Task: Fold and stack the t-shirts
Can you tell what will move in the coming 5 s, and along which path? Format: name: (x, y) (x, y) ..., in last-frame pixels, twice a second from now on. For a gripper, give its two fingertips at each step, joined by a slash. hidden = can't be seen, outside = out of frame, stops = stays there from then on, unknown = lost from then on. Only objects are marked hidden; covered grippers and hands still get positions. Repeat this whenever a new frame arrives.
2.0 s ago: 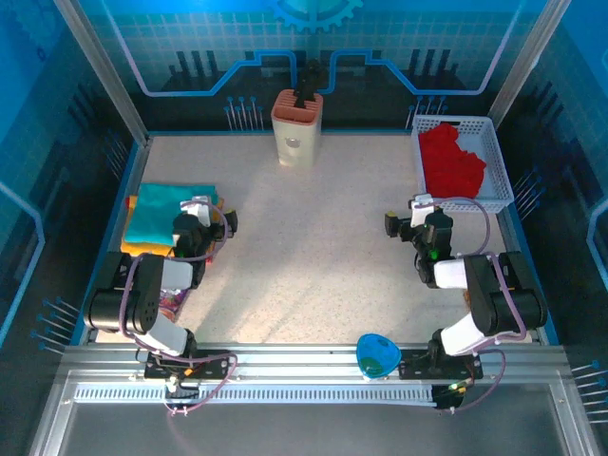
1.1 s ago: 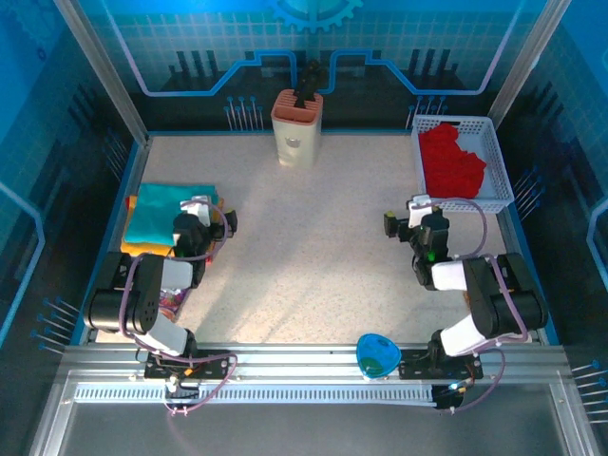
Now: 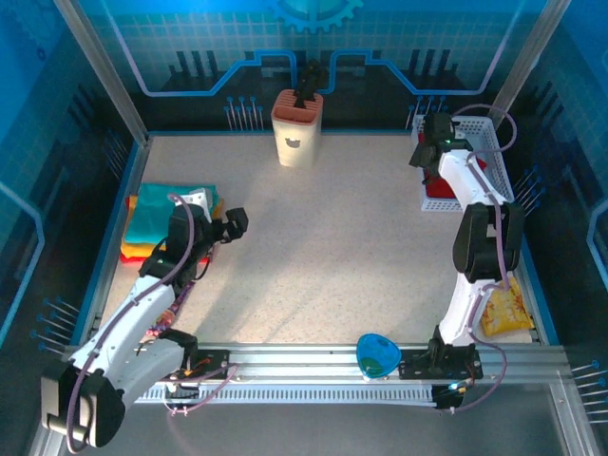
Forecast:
red t-shirt: (449, 164) (448, 164) (447, 166) (443, 168) (433, 166) (359, 172) (316, 205) (321, 243) stops
robot's left gripper: (209, 219)/(240, 212) (209, 234)/(239, 226) (212, 238)/(241, 230) (216, 239)/(244, 230) (220, 240)/(248, 231) (224, 225)/(253, 216) (220, 230)/(250, 223) (235, 239)/(260, 234) (255, 242)/(280, 238) (276, 238)/(294, 237) (284, 232)/(284, 232)
robot's right gripper: (424, 162)/(455, 174) (431, 169)/(456, 186) (438, 182)/(444, 187) (447, 178)/(447, 178) (434, 154)/(435, 154) (360, 159)/(361, 159) (339, 207)/(358, 205) (375, 216)/(405, 227) (395, 210)/(420, 226) (386, 205)/(407, 220) (362, 238)/(376, 243)

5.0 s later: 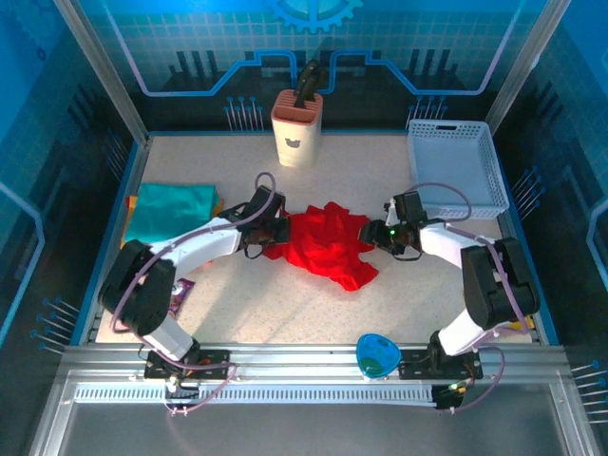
red t-shirt: (321, 243) (321, 233) (325, 200) (257, 252) (249, 254) (247, 249) (254, 242) (290, 234) (326, 225) (325, 231) (318, 233)
robot's left gripper: (284, 232)/(284, 232) (257, 212)/(258, 212) (229, 178)/(230, 178) (232, 186)/(233, 186) (234, 185)/(235, 185) (234, 181)/(235, 181) (232, 176)/(233, 176) (238, 168)/(239, 168) (222, 158)/(223, 158) (250, 159)/(251, 159) (238, 154)/(263, 150)
robot's right gripper: (362, 237)/(376, 243) (374, 216)/(375, 216) (393, 179)/(395, 179) (346, 236)/(371, 235) (302, 297)/(319, 279) (267, 313)/(277, 298) (318, 249)/(318, 248) (394, 189)/(395, 189) (438, 162)/(439, 162) (398, 161)/(399, 161) (377, 157)/(407, 160)

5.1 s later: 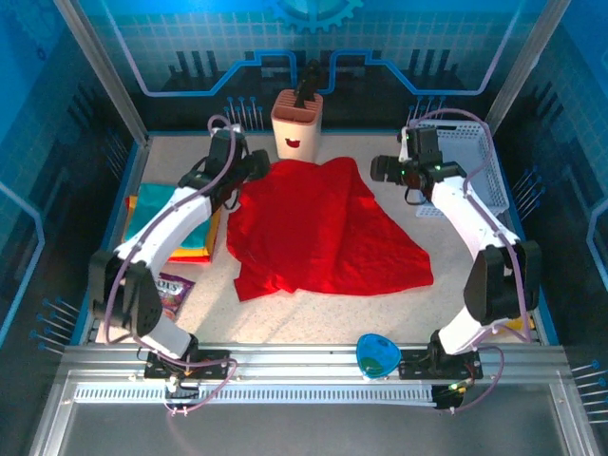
red t-shirt: (317, 233) (317, 233) (317, 233) (323, 229) (332, 222) (332, 224) (332, 224) (331, 223) (331, 221) stops
robot's left gripper: (236, 164)/(261, 159) (220, 235)/(242, 229) (219, 250)/(241, 243) (218, 253)/(240, 246) (217, 258)/(239, 251) (234, 285)/(250, 279) (246, 305)/(259, 301) (249, 301)/(256, 299) (252, 284)/(253, 283) (249, 235)/(250, 234) (246, 234)/(261, 226)
robot's right gripper: (377, 169)/(406, 171) (379, 209)/(391, 211) (381, 215)/(386, 216) (392, 172)/(393, 172) (409, 112)/(421, 117) (383, 143)/(417, 146) (389, 233)/(419, 235) (410, 270)/(432, 277) (415, 272)/(416, 272) (415, 263)/(416, 263) (415, 259)/(415, 259)

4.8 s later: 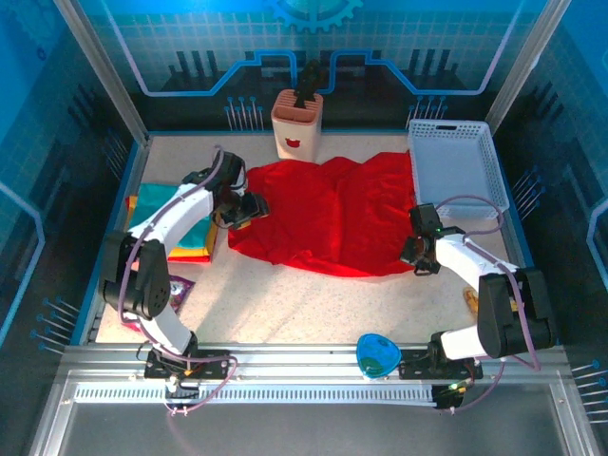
red t-shirt: (330, 217) (330, 217) (330, 217) (331, 218) (327, 223) (324, 229) stops
robot's left gripper: (249, 222)/(265, 215) (265, 265)/(280, 260) (270, 265)/(282, 259) (276, 261)/(277, 260) (275, 292)/(275, 292) (268, 311)/(288, 302) (221, 300)/(239, 288) (225, 319)/(235, 313) (231, 318)/(239, 312) (232, 317)/(240, 312) (228, 310)/(247, 299)
robot's right gripper: (415, 260)/(416, 260) (407, 257)/(417, 261) (404, 251)/(422, 258) (405, 251)/(423, 259) (408, 250)/(427, 258) (408, 250)/(427, 258) (405, 249)/(433, 262) (411, 250)/(438, 266) (428, 260)/(449, 278) (432, 270)/(442, 279) (433, 269)/(434, 270)

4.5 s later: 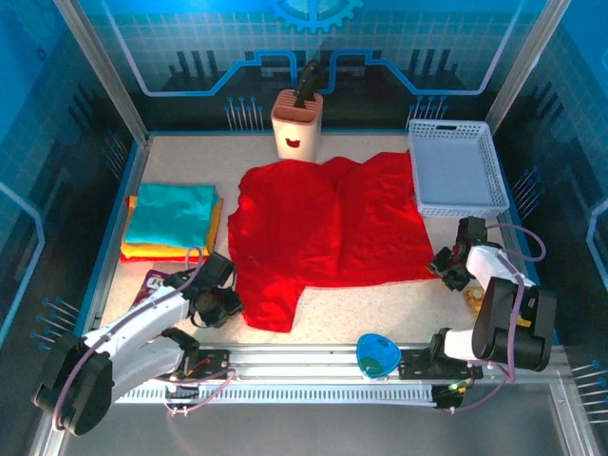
red t-shirt: (324, 232) (324, 232) (324, 232) (324, 232) (324, 232) (324, 232) (324, 228) (325, 210) (321, 195) (310, 227) (313, 257)
robot's left gripper: (232, 317)/(240, 312) (228, 310)/(246, 299) (233, 310)/(243, 304) (238, 306)/(239, 306) (238, 306)/(239, 306) (238, 305)/(239, 305) (239, 303)/(239, 303) (245, 236)/(245, 235) (199, 157)/(199, 157) (115, 143)/(116, 144) (209, 123)/(210, 123)
robot's right gripper: (432, 270)/(442, 279) (433, 269)/(433, 269) (429, 265)/(435, 270) (427, 259)/(440, 271) (424, 260)/(437, 272) (424, 265)/(439, 277) (428, 266)/(429, 267) (431, 230)/(431, 230) (457, 168)/(458, 168) (504, 164)/(504, 165) (456, 177)/(456, 177)

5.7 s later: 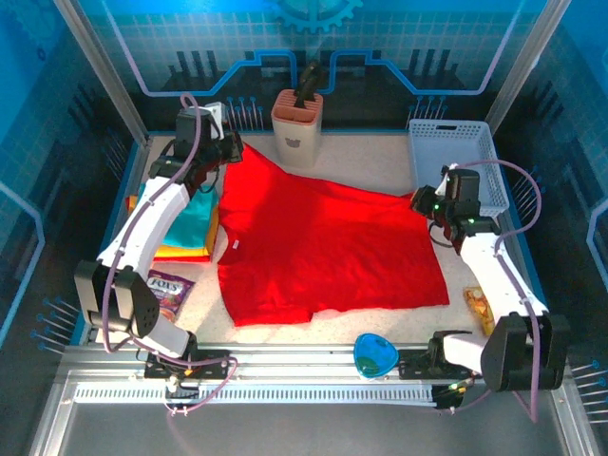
red t-shirt: (319, 247) (319, 248) (319, 248) (325, 253) (327, 256) stops
robot's left gripper: (237, 142)/(238, 142) (232, 149)/(233, 149) (235, 149)/(235, 149) (239, 178)/(239, 178) (238, 204)/(238, 203) (238, 223)/(239, 222) (238, 227)/(238, 227) (237, 232)/(238, 232) (236, 222)/(237, 222) (229, 216)/(238, 209) (259, 238)/(260, 238)
robot's right gripper: (418, 196)/(418, 196) (420, 193)/(420, 193) (416, 191)/(416, 191) (413, 189)/(413, 189) (414, 200)/(414, 200) (417, 214)/(417, 214) (416, 223)/(421, 225) (409, 216)/(428, 224) (406, 217)/(426, 225) (405, 219)/(426, 228) (401, 222)/(423, 231)

